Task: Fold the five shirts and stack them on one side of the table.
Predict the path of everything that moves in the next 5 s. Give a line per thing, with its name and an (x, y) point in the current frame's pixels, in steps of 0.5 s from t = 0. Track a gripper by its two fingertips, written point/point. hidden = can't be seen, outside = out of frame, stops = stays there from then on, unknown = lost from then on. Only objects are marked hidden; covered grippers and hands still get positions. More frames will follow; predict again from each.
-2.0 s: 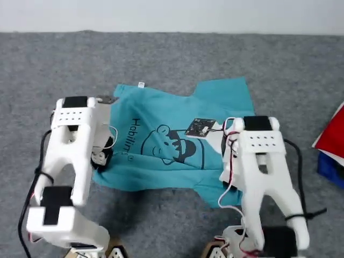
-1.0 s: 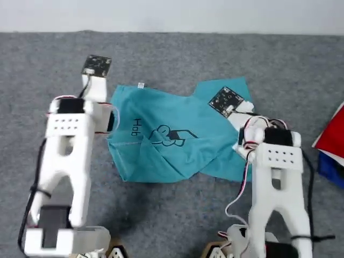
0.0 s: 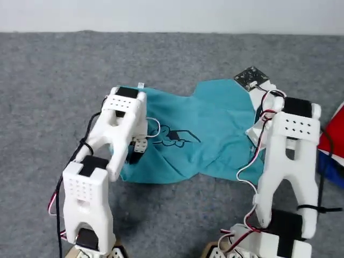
teal T-shirt: (185, 133) (185, 133) (185, 133) (185, 133) (185, 133) (185, 133) (185, 132) (185, 130) (185, 127) (185, 121) (186, 118)
left gripper: (132, 164)/(117, 159) (160, 146)/(131, 145) (154, 171)/(134, 167) (146, 170)/(129, 166) (142, 172)/(133, 169) (140, 174)/(136, 171) (141, 166)/(137, 164) (133, 154)/(128, 152) (123, 134)/(119, 133) (125, 105)/(121, 105) (129, 87)/(116, 90)
right gripper: (257, 150)/(270, 145) (258, 154)/(271, 149) (258, 155)/(271, 149) (262, 156)/(274, 150) (258, 161)/(271, 156) (244, 167)/(257, 163) (237, 168)/(245, 166) (241, 166)/(245, 165) (246, 152)/(249, 151) (245, 129)/(248, 127) (243, 119)/(250, 115)

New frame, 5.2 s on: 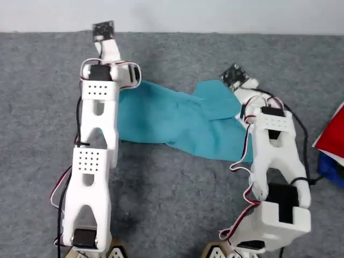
teal T-shirt: (186, 118) (186, 118) (186, 118) (186, 118) (186, 118) (186, 119) (185, 119) (183, 126) (180, 137) (178, 149) (178, 149)
left gripper: (129, 84)/(111, 89) (120, 84)/(94, 91) (129, 98)/(100, 109) (137, 111)/(106, 127) (138, 125)/(114, 138) (123, 127)/(114, 130) (116, 125)/(112, 125) (112, 133)/(108, 134) (105, 148)/(101, 147) (98, 162)/(95, 161) (102, 148)/(83, 158)
right gripper: (244, 118)/(254, 113) (249, 138)/(263, 131) (248, 148)/(261, 140) (246, 158)/(259, 149) (243, 164)/(256, 155) (245, 167)/(256, 160) (240, 169)/(246, 166) (238, 174)/(243, 173) (245, 184)/(250, 183) (252, 193)/(256, 192) (230, 179)/(234, 179)

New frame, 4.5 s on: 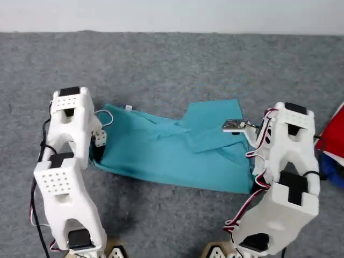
left gripper: (98, 162)/(95, 161) (102, 148)/(83, 158) (106, 134)/(72, 155) (99, 129)/(56, 154) (98, 130)/(58, 154) (99, 130)/(61, 154) (96, 130)/(58, 155) (92, 131)/(53, 157) (89, 132)/(49, 159) stops
right gripper: (252, 193)/(256, 192) (230, 179)/(234, 179) (208, 166)/(212, 165) (197, 157)/(205, 155) (198, 147)/(210, 145) (198, 150)/(211, 147) (194, 156)/(207, 152) (189, 159)/(202, 155) (185, 160)/(198, 155) (190, 152)/(200, 149) (190, 150)/(201, 148)

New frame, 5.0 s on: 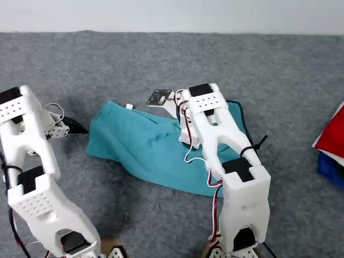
left gripper: (89, 132)/(49, 159) (88, 131)/(49, 158) (87, 130)/(48, 157) (87, 129)/(47, 156) (87, 131)/(48, 158) (90, 139)/(51, 164) (91, 143)/(52, 167) (94, 144)/(54, 168) (97, 144)/(56, 167) (99, 144)/(59, 166) (101, 147)/(60, 169)
right gripper: (190, 150)/(201, 148) (188, 154)/(198, 151) (185, 157)/(194, 154) (184, 158)/(192, 155) (191, 145)/(195, 144) (199, 125)/(203, 124) (202, 113)/(209, 112) (202, 122)/(211, 120) (201, 136)/(212, 132) (200, 150)/(213, 145) (200, 144)/(210, 140)

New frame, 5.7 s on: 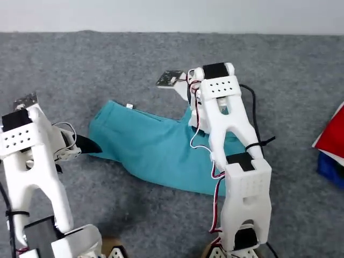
teal T-shirt: (176, 148) (175, 146) (175, 143) stops
left gripper: (103, 152)/(62, 173) (103, 152)/(62, 173) (103, 152)/(62, 173) (103, 152)/(62, 173) (103, 152)/(62, 173) (103, 152)/(62, 173) (105, 152)/(64, 173) (101, 155)/(72, 164) (100, 156)/(75, 162) stops
right gripper: (200, 135)/(207, 134) (201, 129)/(206, 128) (201, 123)/(206, 122) (203, 116)/(208, 115) (211, 112)/(216, 111) (217, 117)/(222, 115) (221, 111)/(230, 108) (226, 102)/(237, 99) (218, 122)/(231, 118) (218, 131)/(230, 127) (223, 122)/(232, 119)

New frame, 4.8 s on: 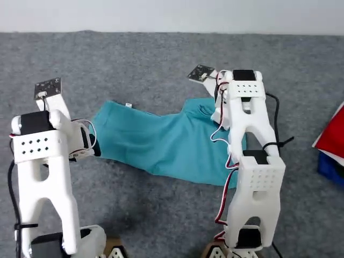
teal T-shirt: (175, 141) (175, 141) (175, 140) (175, 140) (175, 140) (175, 142) (175, 142) (171, 146) (168, 149) stops
left gripper: (100, 156)/(75, 162) (101, 160)/(76, 166) (102, 163)/(77, 169) (102, 163)/(77, 169) (102, 163)/(77, 169) (102, 163)/(77, 169) (102, 163)/(77, 169) (102, 163)/(77, 169) (102, 163)/(77, 169) (110, 151)/(76, 158) (119, 138)/(74, 147)
right gripper: (223, 128)/(232, 125) (224, 112)/(233, 109) (224, 102)/(234, 99) (226, 113)/(238, 109) (230, 114)/(241, 110) (229, 121)/(233, 120) (222, 116)/(227, 115) (220, 146)/(224, 145) (221, 165)/(225, 164) (240, 160)/(251, 157) (259, 153)/(276, 146)

